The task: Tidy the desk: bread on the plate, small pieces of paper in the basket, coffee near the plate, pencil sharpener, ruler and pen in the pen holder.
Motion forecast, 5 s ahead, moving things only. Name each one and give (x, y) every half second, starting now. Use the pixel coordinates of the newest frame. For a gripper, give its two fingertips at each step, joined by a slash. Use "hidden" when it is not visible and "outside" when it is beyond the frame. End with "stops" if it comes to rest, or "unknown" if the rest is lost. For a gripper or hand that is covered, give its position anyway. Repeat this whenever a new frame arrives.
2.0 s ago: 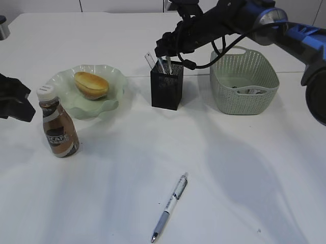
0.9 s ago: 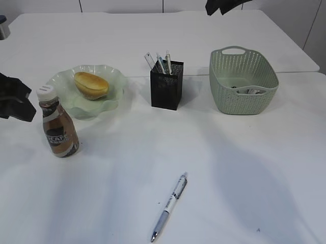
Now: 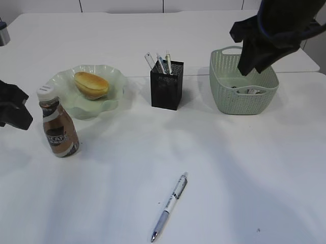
robot's left gripper: (6, 121)/(24, 123) (2, 133)/(20, 135) (9, 132)/(28, 133) (17, 133)/(35, 134) (37, 139)/(54, 143) (72, 136)/(89, 141) (117, 151)/(134, 159) (140, 163)/(157, 170) (153, 172)/(170, 180) (163, 179)/(179, 186) (168, 177)/(184, 185)
robot's right gripper: (243, 70)/(256, 68) (263, 108)/(278, 105) (275, 115)/(290, 112) (310, 116)/outside outside outside outside outside outside stops

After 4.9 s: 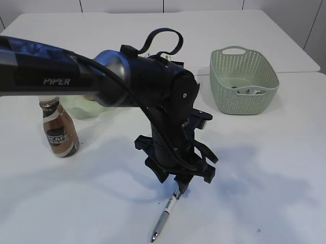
robot's left gripper: (167, 177)/(183, 185) (164, 176)/(180, 183) (163, 180)/(178, 186) (173, 189)/(188, 196) (172, 182)/(187, 189) (173, 178)/(188, 185) (175, 181)/(190, 188) (175, 184)/(189, 190) (175, 183)/(189, 190) (177, 183)/(188, 189) (179, 185)/(185, 188)

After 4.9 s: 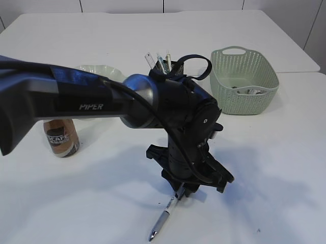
white pen with grey grip: (170, 208) (170, 205) (170, 195) (168, 154) (167, 113) (166, 72) (182, 42) (179, 26) (170, 15) (172, 20) (173, 28)
robot's left gripper: (178, 185)/(186, 189) (180, 183)/(186, 186) (180, 172)/(185, 175) (172, 148)/(177, 151) (173, 90)/(178, 93) (172, 45)/(177, 47) (183, 13)/(188, 15) outside outside outside (171, 10)/(175, 11)

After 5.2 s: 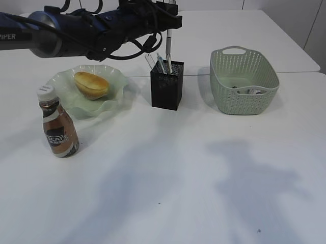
white pen with grey grip: (170, 28) (171, 35) (171, 43) (168, 78) stops
robot's left gripper: (171, 8)/(175, 9) (174, 12)/(178, 13) (173, 14)/(179, 15) (169, 19)/(180, 21) outside (89, 1)/(101, 3) (78, 30)/(90, 35) outside outside outside outside

